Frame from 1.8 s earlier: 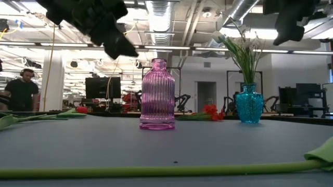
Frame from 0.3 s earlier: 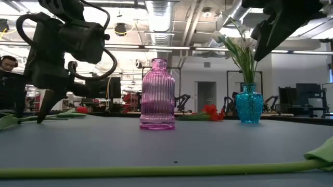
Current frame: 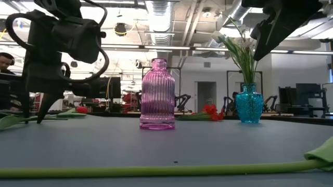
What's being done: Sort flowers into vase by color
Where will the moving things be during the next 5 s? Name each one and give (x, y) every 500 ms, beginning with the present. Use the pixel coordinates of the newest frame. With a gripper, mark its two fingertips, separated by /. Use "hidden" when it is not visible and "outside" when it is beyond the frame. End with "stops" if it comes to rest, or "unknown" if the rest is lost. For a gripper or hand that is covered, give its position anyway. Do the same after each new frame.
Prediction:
white tulip: (14, 121) (87, 58) hidden hidden (152, 11) (157, 12) (157, 15) hidden hidden (280, 24) (275, 26)
robot's left gripper: (34, 124)/(26, 124) (67, 84)/(67, 84) outside outside outside (161, 5)/(161, 5) (161, 7)/(161, 7) (149, 11)/(149, 7) (142, 17)/(141, 14) (141, 20)/(140, 16) (143, 15)/(142, 11)
robot's right gripper: (268, 47)/(255, 60) (267, 46)/(255, 59) outside/(197, 5) outside outside outside outside outside (244, 14)/(244, 14) (269, 34)/(269, 34) (276, 33)/(276, 33)

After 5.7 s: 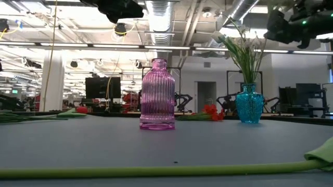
white tulip: (268, 30) (262, 38) (255, 50) (252, 55) (255, 66) (258, 69) stops
robot's left gripper: (143, 15)/(142, 11) (143, 15)/(142, 12) (142, 16)/(142, 12) (142, 17)/(141, 13) (142, 17)/(141, 13) (142, 17)/(141, 13) (135, 31)/(133, 27) (133, 60)/(133, 58) (155, 86)/(157, 84) (161, 120)/(164, 119) (167, 112)/(169, 111)
robot's right gripper: (263, 37)/(263, 37) (257, 44)/(257, 44) (251, 55)/(251, 55) (247, 58)/(249, 59) (248, 61)/(253, 62) (258, 53)/(267, 55) (276, 43)/(281, 52) (285, 45)/(286, 59) (273, 48)/(269, 66) (276, 67)/(270, 84) (283, 76)/(275, 91)

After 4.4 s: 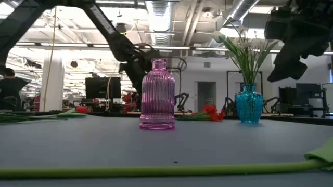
red flower bunch: (194, 115) (194, 115) (194, 115) (201, 116) (185, 92) (153, 32) (148, 6) (161, 4) (171, 3) stops
robot's left gripper: (161, 118)/(164, 117) (165, 113)/(167, 113) (159, 121)/(160, 122) (155, 123)/(155, 123) (145, 84)/(145, 84) (142, 31)/(142, 31) outside (167, 5)/(167, 5) (168, 19)/(168, 19) (170, 30)/(170, 30) (162, 38)/(162, 38)
robot's right gripper: (274, 64)/(269, 80) (283, 75)/(275, 91) (282, 75)/(274, 90) (279, 66)/(271, 84) (282, 57)/(272, 77) (256, 46)/(247, 64) (206, 16)/(203, 34) (193, 3)/(191, 23) (192, 3)/(190, 23) (191, 7)/(189, 25) (191, 7)/(189, 26)

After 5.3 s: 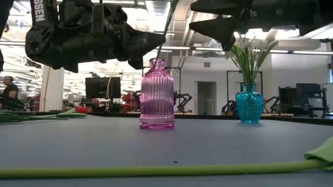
red flower bunch: (174, 4) (180, 9) (186, 12) (191, 14) (195, 17) (194, 15) (194, 14) (183, 21) (166, 44) stops
robot's left gripper: (164, 39)/(164, 39) (167, 44)/(167, 44) (168, 47)/(168, 46) (169, 52)/(167, 49) (166, 51)/(163, 47) (159, 57)/(155, 53) (142, 54)/(139, 51) (136, 53)/(133, 50) (134, 58)/(131, 55) (105, 65)/(104, 61) (73, 88)/(73, 85)
robot's right gripper: (191, 7)/(189, 26) (191, 7)/(189, 26) (191, 8)/(190, 27) (191, 8)/(190, 27) (192, 10)/(190, 30) (192, 14)/(190, 33) (183, 34)/(186, 47) (180, 18)/(182, 28) (196, 28)/(194, 41) (221, 29)/(214, 46) (238, 30)/(226, 47)

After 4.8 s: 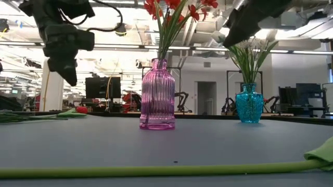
red flower bunch: (6, 118) (6, 118) (6, 118) (6, 118) (5, 118) (19, 113) (41, 94) (28, 63) (18, 26) (12, 29) (23, 29)
robot's left gripper: (75, 85)/(75, 82) (65, 99)/(66, 99) (48, 104)/(49, 104) (27, 113)/(27, 114) (19, 125)/(18, 126) (33, 121)/(33, 121) (105, 77)/(105, 77) (56, 67)/(56, 67) outside outside outside
robot's right gripper: (236, 28)/(224, 45) (239, 24)/(226, 42) (239, 21)/(225, 40) (239, 22)/(225, 40) (236, 22)/(222, 39) (232, 18)/(219, 37) (224, 13)/(209, 28) outside/(206, 4) outside outside outside

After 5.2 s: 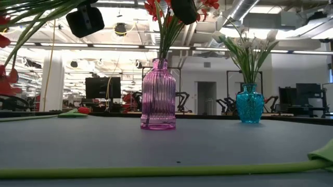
red flower bunch: (26, 29) (29, 13) (36, 4) hidden hidden hidden hidden hidden hidden hidden hidden
robot's right gripper: outside outside (129, 8)/(128, 5) outside outside outside outside outside outside outside outside

